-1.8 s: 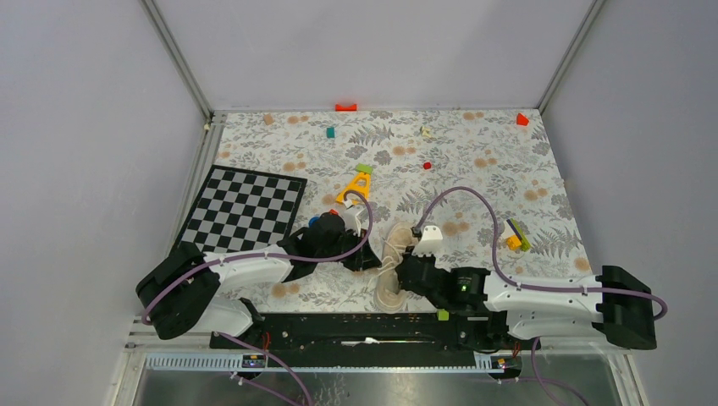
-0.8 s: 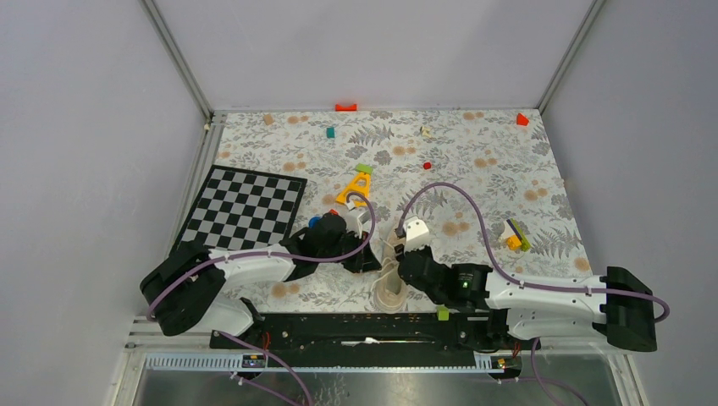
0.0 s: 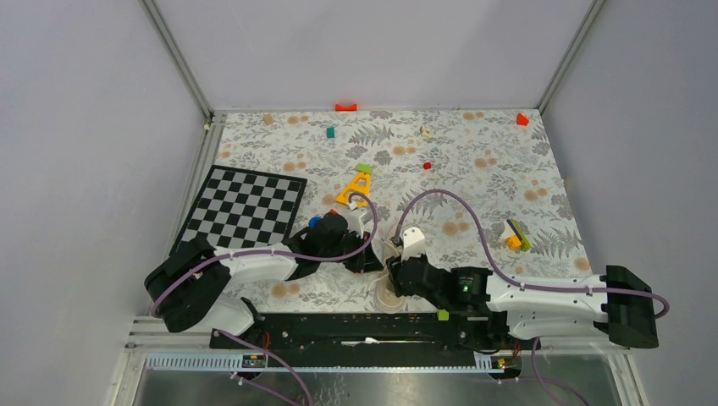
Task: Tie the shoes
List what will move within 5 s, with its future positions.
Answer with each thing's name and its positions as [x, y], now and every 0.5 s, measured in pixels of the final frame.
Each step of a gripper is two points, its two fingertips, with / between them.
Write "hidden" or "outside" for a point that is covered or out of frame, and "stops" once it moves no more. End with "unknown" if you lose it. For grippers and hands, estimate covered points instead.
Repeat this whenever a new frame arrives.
beige shoe with white laces: [394, 268] [394, 268] [394, 268] [394, 268] [394, 268] [394, 268] [395, 267] [395, 267] [394, 267] [400, 269] [412, 274]
robot's left gripper: [382, 267]/[383, 267] [382, 267]/[383, 267] [383, 266]/[383, 266] [383, 266]/[383, 266] [384, 266]/[384, 266] [384, 266]/[384, 266] [380, 255]/[380, 255] [368, 259]/[368, 259] [360, 257]/[360, 257] [355, 258]/[355, 258] [337, 250]/[337, 250]
robot's right gripper: [390, 276]/[405, 268] [393, 272]/[408, 264] [398, 271]/[414, 264] [396, 273]/[413, 265] [395, 271]/[402, 267] [405, 265]/[405, 265] [413, 268]/[413, 268] [414, 267]/[414, 267] [415, 270]/[415, 270] [415, 273]/[415, 273] [439, 277]/[439, 277]

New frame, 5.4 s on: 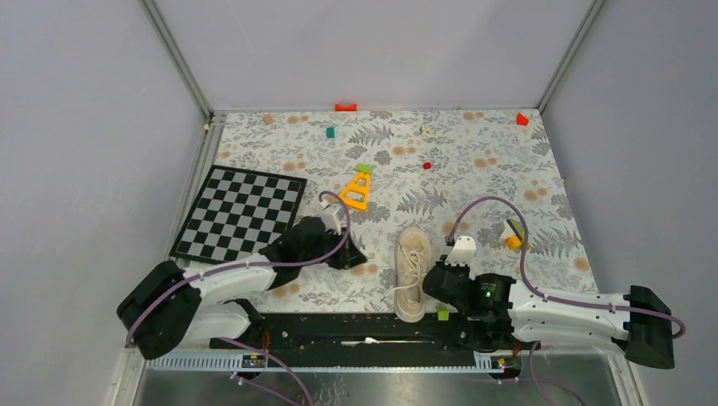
beige shoe with white laces: [412, 274] [412, 274] [412, 274] [412, 274] [412, 274] [411, 273] [406, 270] [403, 269] [402, 268] [407, 259] [415, 247]
robot's left gripper: [362, 257]/[366, 258] [400, 243]/[413, 247] [407, 249]/[423, 253] [409, 254]/[418, 257] [411, 258]/[411, 258] [389, 258]/[389, 258] [376, 258]/[377, 258] [371, 258]/[372, 258] [369, 258]/[370, 258] [385, 231]/[386, 231] [372, 200]/[396, 201]
robot's right gripper: [437, 276]/[437, 276] [436, 275]/[436, 275] [436, 275]/[436, 275] [436, 275]/[436, 275] [435, 275]/[435, 275] [436, 274]/[436, 274] [434, 273]/[434, 273] [432, 273]/[432, 273] [431, 273]/[431, 273] [441, 257]/[441, 257] [435, 234]/[469, 237]

